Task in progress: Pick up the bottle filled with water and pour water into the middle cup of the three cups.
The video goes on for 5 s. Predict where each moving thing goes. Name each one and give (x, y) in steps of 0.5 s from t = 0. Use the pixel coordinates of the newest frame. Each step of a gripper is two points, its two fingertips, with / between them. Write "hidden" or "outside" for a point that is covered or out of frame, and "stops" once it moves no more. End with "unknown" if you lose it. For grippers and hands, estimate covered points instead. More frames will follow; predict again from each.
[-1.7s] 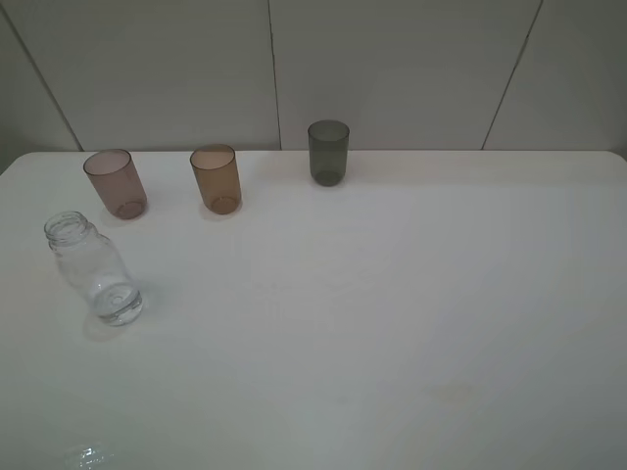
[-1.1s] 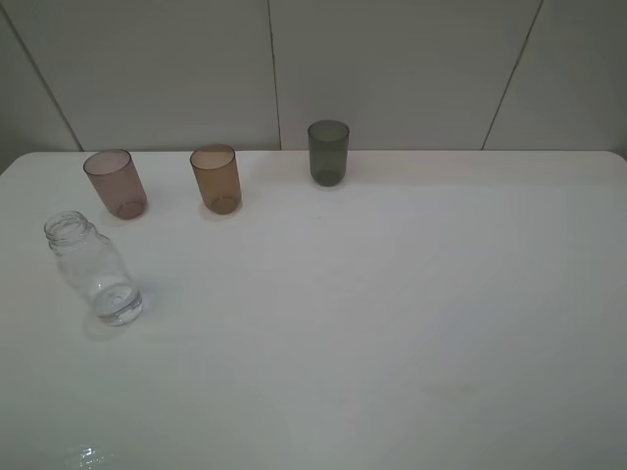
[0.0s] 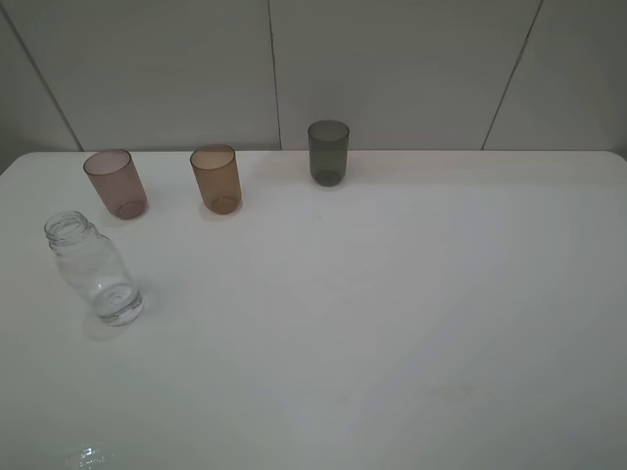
black robot gripper: outside outside (53, 258)/(1, 246) (81, 275)/(14, 264) (112, 277)/(54, 264) (121, 272)/(64, 263) (125, 269)/(68, 264) (128, 270)/(72, 265) (132, 271)/(77, 266) (135, 273)/(81, 267) (139, 271)/(85, 266)

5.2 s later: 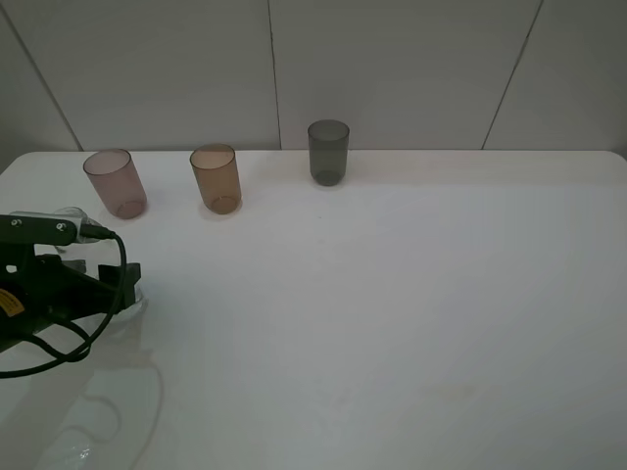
clear plastic bottle: (98, 264) (99, 262) (94, 256) (90, 246) (77, 229) (70, 197) (81, 151) (70, 113) (77, 120) (96, 129) (102, 127)
black robot gripper: (140, 270)/(86, 265) (143, 268)/(89, 263) (138, 266)/(92, 261) (135, 256)/(90, 251) (125, 238)/(78, 235) (118, 210)/(68, 205) (128, 172)/(73, 162) (106, 135)/(54, 123) (96, 143)/(47, 122) (114, 151)/(73, 125) (120, 148)/(84, 118)

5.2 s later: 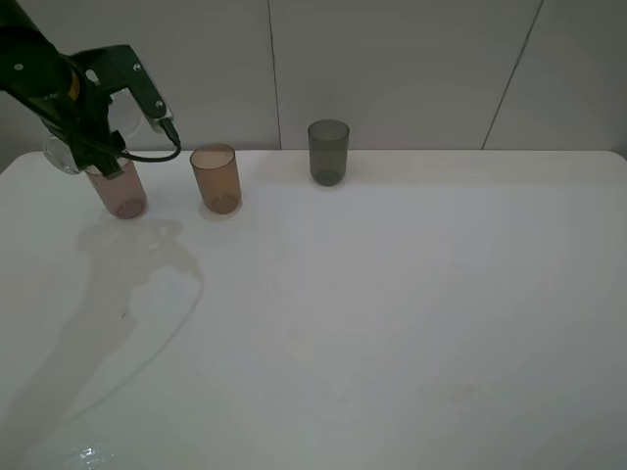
clear plastic bottle: (102, 125) (115, 118) (115, 112) (118, 107) (114, 101) (122, 97) (122, 94) (119, 92) (119, 90) (123, 92) (129, 94)
black robot gripper: (121, 146)/(85, 115) (130, 144)/(106, 103) (131, 140)/(109, 95) (134, 136)/(115, 88) (129, 131)/(114, 81) (133, 128)/(125, 74) (132, 127)/(128, 71) (128, 127)/(128, 69) (127, 126)/(129, 68) (128, 128)/(135, 69) (131, 130)/(143, 71)

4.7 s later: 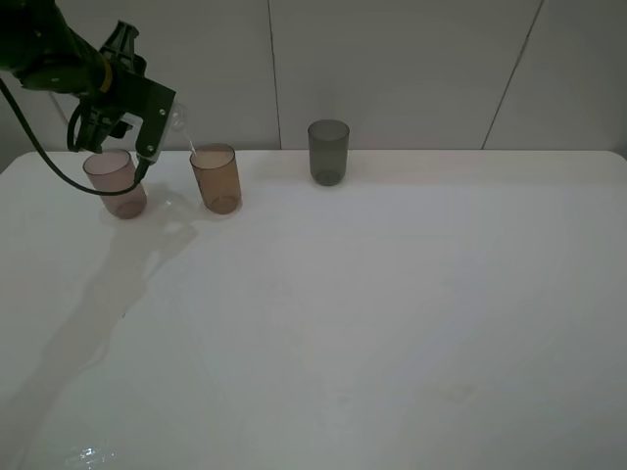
clear plastic bottle: (126, 93) (131, 95) (135, 96) (138, 95) (143, 92) (148, 89) (150, 87) (150, 87) (151, 86) (151, 83) (152, 80)
black robot gripper: (129, 129)/(139, 70) (133, 130)/(145, 72) (136, 130)/(151, 73) (139, 128)/(155, 72) (142, 126)/(162, 70) (146, 123)/(168, 68) (147, 121)/(171, 67) (145, 120)/(172, 68) (143, 119)/(174, 68) (143, 116)/(175, 67) (143, 113)/(176, 65)

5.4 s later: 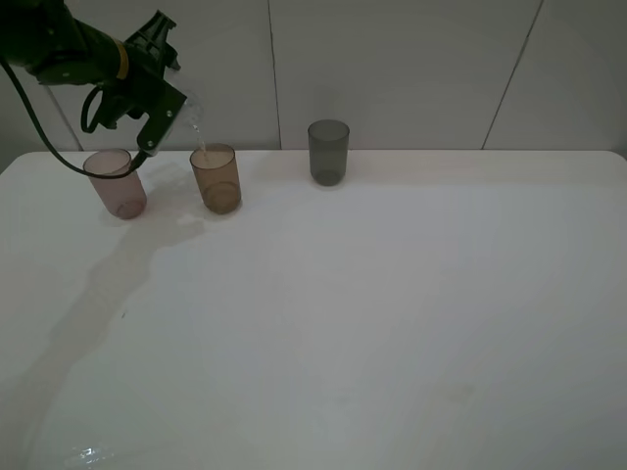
clear plastic bottle: (152, 77) (154, 84) (156, 84) (157, 83) (161, 82) (165, 81) (168, 80) (171, 80) (174, 74) (199, 39) (240, 79)
black robot gripper: (143, 111)/(176, 64) (143, 117)/(180, 71) (144, 117)/(183, 72) (144, 115)/(185, 73) (146, 112)/(190, 73) (148, 109)/(196, 72) (150, 108)/(200, 71) (154, 108)/(203, 71) (162, 106)/(203, 61) (210, 62)/(197, 27) (261, 102)/(227, 77)

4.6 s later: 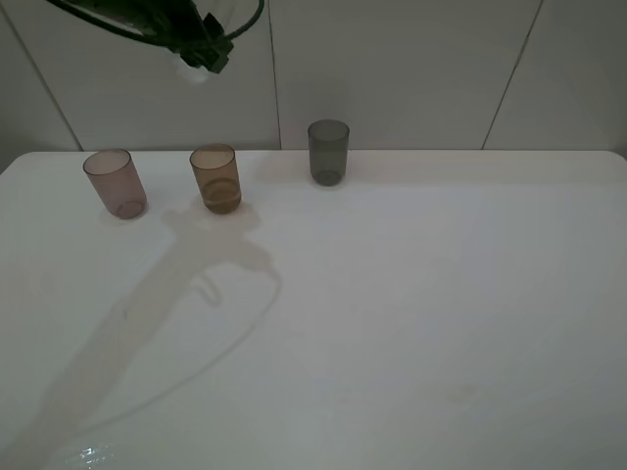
clear plastic bottle: (209, 27) (252, 100) (280, 158) (284, 197) (288, 236) stops
black robot gripper: (227, 47)/(196, 20) (274, 123)/(239, 100) (304, 184)/(266, 163) (309, 221)/(269, 200) (313, 258)/(272, 238) (313, 215)/(262, 190) (312, 171)/(252, 142) (225, 143)/(142, 112) (106, 138)/(0, 110) outside outside

